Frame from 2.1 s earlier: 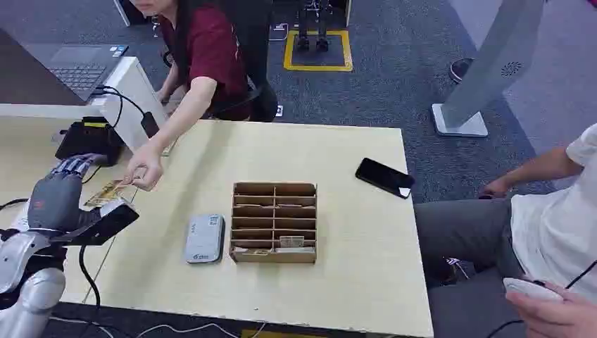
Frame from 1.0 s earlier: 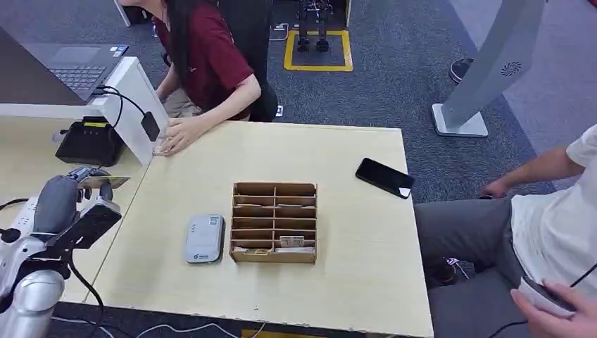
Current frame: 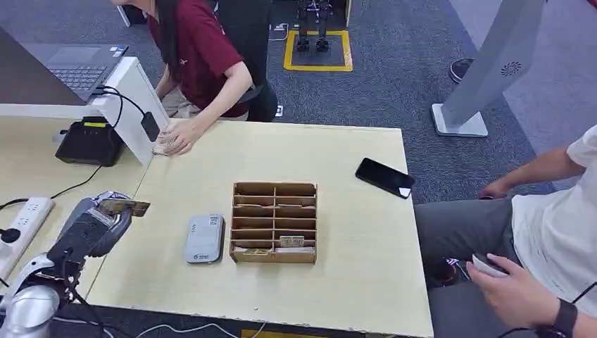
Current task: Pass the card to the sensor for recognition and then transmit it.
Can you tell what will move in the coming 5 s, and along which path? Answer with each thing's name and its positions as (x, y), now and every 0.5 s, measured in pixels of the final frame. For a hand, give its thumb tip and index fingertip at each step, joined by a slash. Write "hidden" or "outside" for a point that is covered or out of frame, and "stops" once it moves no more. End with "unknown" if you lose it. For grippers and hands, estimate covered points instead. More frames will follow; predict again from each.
yellow printed card: (125, 207) (155, 235) (176, 231) (196, 218) (198, 218) (195, 220) (192, 222) (192, 223) (192, 224) (196, 225) (204, 227)
white handheld controller: (491, 268) (466, 246) (448, 239) (441, 248) (438, 258) (437, 260) (436, 262) (436, 260) (437, 256) stops
five-fingered robot hand: (127, 210)/(126, 198) (150, 239)/(154, 227) (171, 234)/(174, 222) (192, 221)/(194, 210) (195, 222)/(197, 211) (194, 224)/(194, 212) (193, 226)/(192, 213) (193, 227)/(192, 214) (193, 228)/(192, 215) (197, 230)/(196, 217) (205, 233)/(205, 220)
human hand (with wristwatch) on the right: (488, 255)/(466, 266) (465, 233)/(446, 243) (446, 227)/(427, 237) (439, 236)/(422, 247) (436, 247)/(419, 259) (435, 249)/(419, 261) (433, 251)/(418, 264) (434, 250)/(418, 263) (436, 247)/(417, 259) (439, 246)/(408, 253) (441, 249)/(403, 252)

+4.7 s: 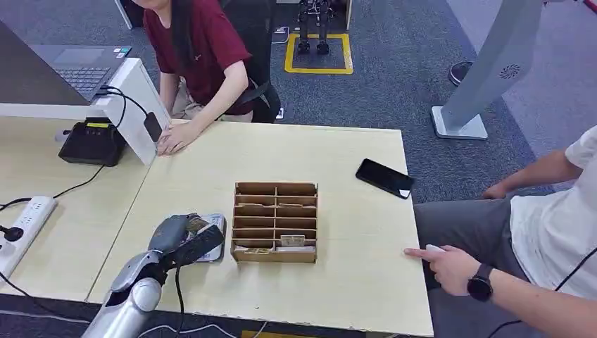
yellow printed card: (199, 225) (207, 229) (208, 229) (209, 230) (167, 181) (126, 132) (97, 94) (119, 94) (146, 118) (167, 137) (164, 140)
white handheld controller: (438, 252) (437, 255) (458, 232) (480, 210) (470, 206) (459, 201) (460, 204) (505, 237) hidden hidden hidden
five-fingered robot hand: (200, 231)/(199, 218) (208, 234)/(209, 221) (209, 235)/(211, 222) (210, 235)/(213, 223) (167, 186)/(166, 174) (124, 137)/(119, 124) (93, 99)/(86, 85) (112, 101)/(111, 84) (135, 158)/(133, 115) (157, 212)/(156, 149) (179, 255)/(188, 198)
human hand (person in red shirt) on the left: (160, 139)/(158, 152) (160, 139)/(160, 150) (160, 140)/(158, 151) (160, 140)/(157, 152) (142, 122)/(139, 131) (124, 105)/(122, 110) (114, 92)/(112, 95) (133, 97)/(132, 103) (149, 114)/(151, 120) (163, 128)/(166, 136) (166, 135)/(169, 146)
human hand (with wristwatch) on the right: (441, 247)/(404, 251) (440, 250)/(402, 252) (460, 222)/(424, 227) (479, 193)/(447, 202) (473, 191)/(437, 199) (466, 189)/(428, 196) (471, 195)/(429, 200) (521, 232)/(470, 232) outside outside (595, 245)/(575, 252)

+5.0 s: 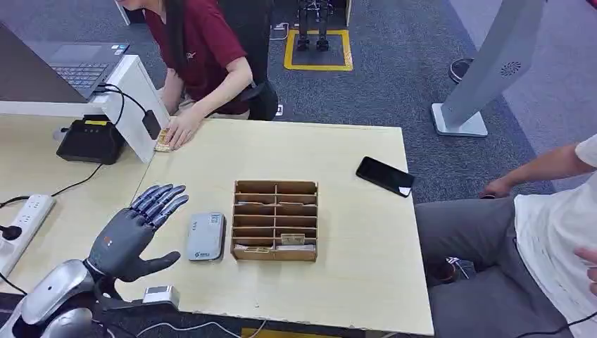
white handheld controller: hidden hidden (578, 247) (573, 245) (565, 239) (554, 235) (543, 237) (539, 239) (542, 238) (545, 235) (544, 234)
five-fingered robot hand: (179, 255)/(188, 198) (198, 263)/(208, 208) (214, 270)/(226, 216) (223, 279)/(237, 225) (227, 289)/(242, 235) (231, 295)/(247, 239) (242, 284)/(255, 228) (248, 278)/(257, 222) stops
human hand (with wristwatch) on the right: (595, 245)/(575, 252) (588, 244)/(562, 247) (584, 244)/(555, 245) (580, 242)/(550, 242) (574, 238)/(539, 237) (567, 236)/(529, 232) (558, 237)/(518, 233) (554, 238)/(513, 235) (557, 238)/(517, 235) (560, 235)/(520, 232) (560, 235)/(520, 231)

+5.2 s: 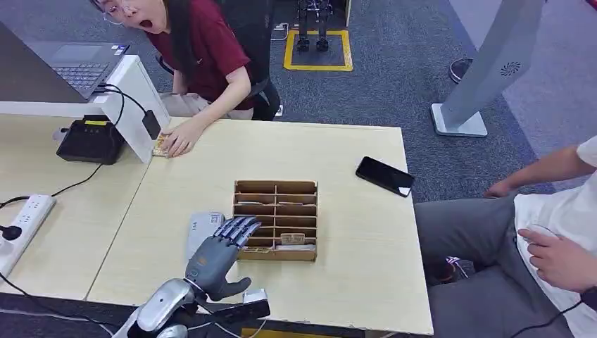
yellow printed card: (257, 251) (257, 251) (257, 251) (256, 252) (253, 253) (253, 253) (253, 253) (253, 253) (252, 255) (243, 251) (212, 197)
wooden card organizer: (274, 222) (274, 222) (275, 222) (275, 222) (273, 224) (272, 224) (272, 224) (272, 224) (272, 227) (269, 239) (268, 240)
white handheld controller: (543, 234) (541, 234) (541, 234) (541, 234) (537, 236) (535, 236) (535, 237) (536, 238) (541, 238) (560, 236) hidden
five-fingered robot hand: (250, 279)/(260, 223) (250, 279)/(260, 223) (250, 280)/(260, 224) (250, 280)/(260, 224) (251, 280)/(261, 224) (249, 279)/(260, 224) (249, 281)/(259, 225) (249, 279)/(259, 228) (250, 269)/(256, 241) (242, 250)/(247, 243) (204, 193)/(211, 185)
human hand (person in red shirt) on the left: (163, 139)/(167, 154) (195, 159)/(201, 172) (238, 189)/(248, 197) (238, 189)/(248, 197) (238, 189)/(248, 198) (238, 189)/(250, 197) (238, 189)/(251, 197) (238, 189)/(251, 197) (238, 190)/(252, 199) (237, 197)/(258, 201) (235, 195)/(254, 199)
human hand (with wristwatch) on the right: (559, 235)/(519, 232) (557, 235)/(518, 232) (557, 235)/(517, 232) (557, 235)/(518, 232) (552, 237)/(513, 234) (550, 237)/(512, 234) (550, 238)/(515, 237) (551, 238)/(516, 238) (556, 239)/(520, 238) (576, 237)/(536, 234) outside

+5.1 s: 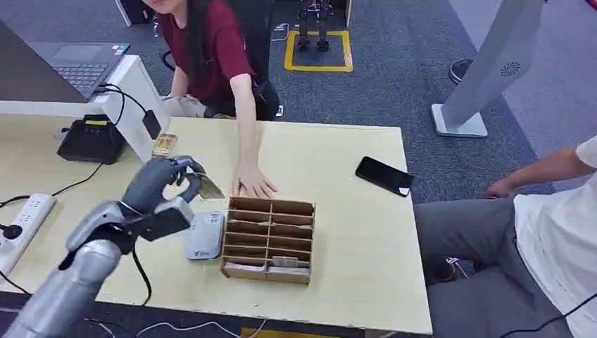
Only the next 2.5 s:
yellow printed card: (206, 186) (132, 133) (77, 99) (97, 126) (115, 138) (144, 158)
white handheld controller: hidden hidden (497, 269) (504, 270) (509, 273) hidden
five-fingered robot hand: (197, 182)/(204, 174) (129, 132)/(133, 121) (80, 100)/(82, 88) (100, 128)/(103, 117) (110, 136)/(107, 118) (121, 145)/(102, 110)
human hand (person in red shirt) on the left: (234, 194)/(253, 199) (167, 135)/(161, 115) (112, 95)/(94, 67) (112, 122)/(116, 129) (127, 134)/(131, 142) (151, 150)/(152, 159)
human hand (with wristwatch) on the right: outside outside (507, 259)/(471, 275) (516, 260)/(476, 273) (524, 262)/(479, 273) outside

